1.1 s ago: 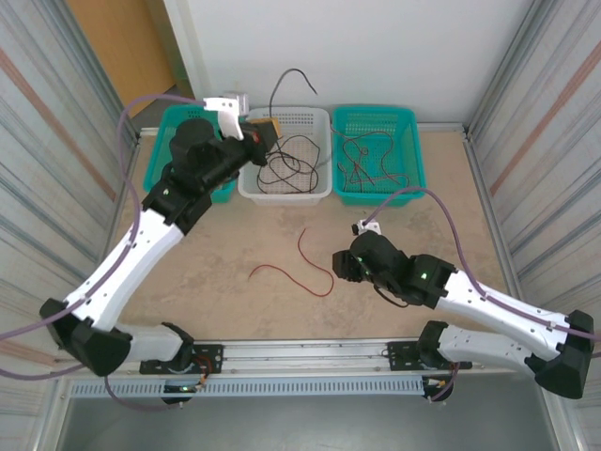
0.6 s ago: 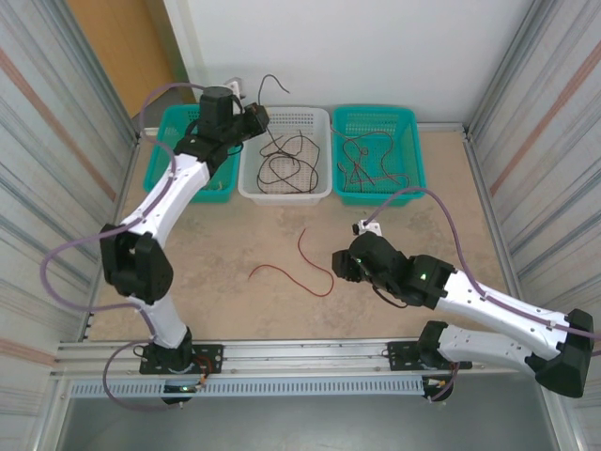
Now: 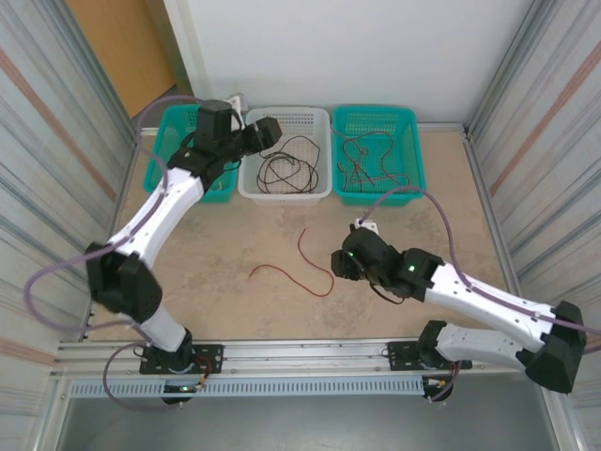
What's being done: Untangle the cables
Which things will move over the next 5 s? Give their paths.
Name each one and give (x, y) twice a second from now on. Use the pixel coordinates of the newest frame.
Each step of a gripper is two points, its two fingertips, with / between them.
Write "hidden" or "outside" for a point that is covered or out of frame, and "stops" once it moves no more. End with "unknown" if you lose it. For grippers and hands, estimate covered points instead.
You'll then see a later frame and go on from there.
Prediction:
red cable: (300, 271) (300, 271) (300, 271) (298, 272) (297, 272) (296, 270) (295, 267) (305, 240) (362, 144) (381, 142) (373, 173)
robot's left gripper: (259, 136)/(279, 129) (257, 239)/(277, 242) (253, 255)/(270, 257) (256, 253)/(273, 254) (256, 253)/(273, 254) (256, 251)/(273, 252) (251, 248)/(269, 249) (250, 247)/(268, 248) (254, 249)/(271, 250) (249, 250)/(271, 251) (171, 207)/(209, 199)
robot's right gripper: (337, 259)/(354, 258) (327, 263)/(344, 262) (328, 269)/(340, 269) (324, 270)/(335, 269) (316, 272)/(329, 270) (317, 273)/(326, 272) (319, 276)/(319, 276) (319, 240)/(319, 240) (382, 130)/(382, 130) (388, 139)/(405, 145) (407, 164)/(441, 173)

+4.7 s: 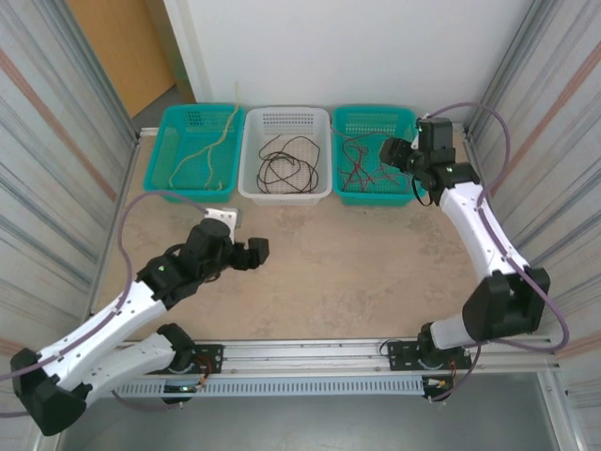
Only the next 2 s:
robot's left gripper: (236, 240)/(265, 243) (163, 212)/(199, 204) (170, 220)/(203, 217) (175, 214)/(208, 213) (177, 213)/(209, 212)
robot's right gripper: (388, 149)/(409, 157) (419, 186)/(452, 200) (439, 234)/(470, 251) (410, 202)/(441, 208) (407, 205)/(438, 210)

